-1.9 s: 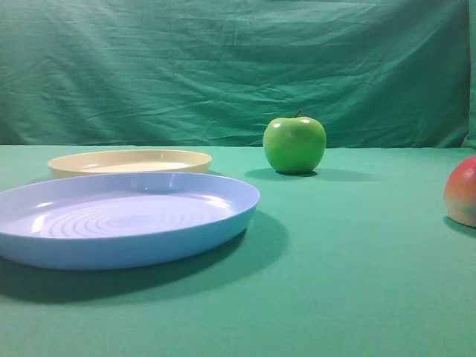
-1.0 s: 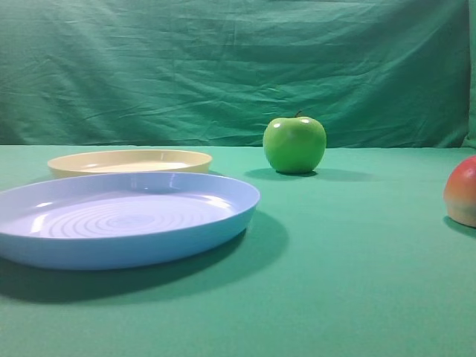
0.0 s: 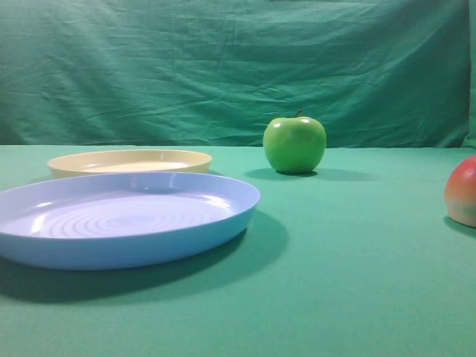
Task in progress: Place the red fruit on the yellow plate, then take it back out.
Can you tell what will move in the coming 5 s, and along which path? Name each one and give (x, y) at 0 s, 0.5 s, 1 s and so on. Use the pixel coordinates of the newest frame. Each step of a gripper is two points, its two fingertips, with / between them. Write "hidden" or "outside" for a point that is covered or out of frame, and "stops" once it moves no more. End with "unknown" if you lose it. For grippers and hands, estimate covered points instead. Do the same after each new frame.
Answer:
red fruit: (469, 192) (469, 192) (469, 192) (469, 192) (469, 192) (469, 192) (445, 158) (325, 55) (179, 86) (142, 149) (134, 152)
black robot gripper: outside outside outside outside outside (466, 176)/(475, 171) (440, 178)/(451, 168) (308, 71)/(337, 60) (164, 99)/(192, 88) (127, 164)/(157, 154) outside

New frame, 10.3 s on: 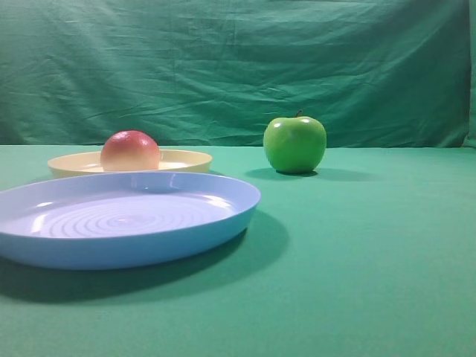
red fruit: (130, 154) (130, 154) (130, 154) (130, 154) (130, 154) (131, 154) (145, 120) (185, 13) hidden (432, 58) (452, 129)
black robot gripper: outside outside outside (132, 29)/(197, 40) (96, 95)/(162, 102) (100, 152)/(158, 149) (131, 134)/(161, 126) (171, 22)/(199, 16) outside (408, 67)/(446, 57) (413, 123)/(463, 117)

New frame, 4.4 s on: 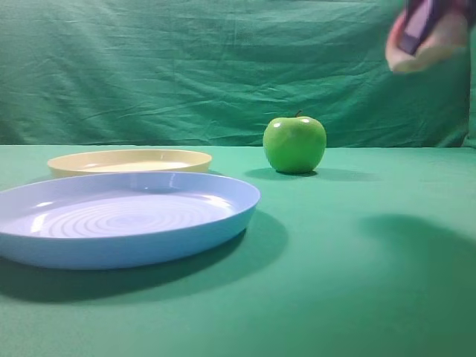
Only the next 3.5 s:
red fruit: (427, 38) (446, 109) (466, 180) stops
black robot gripper: (406, 52)/(441, 40) (411, 107)/(459, 100) (416, 162)/(475, 161) (404, 57)/(454, 70) outside outside outside outside

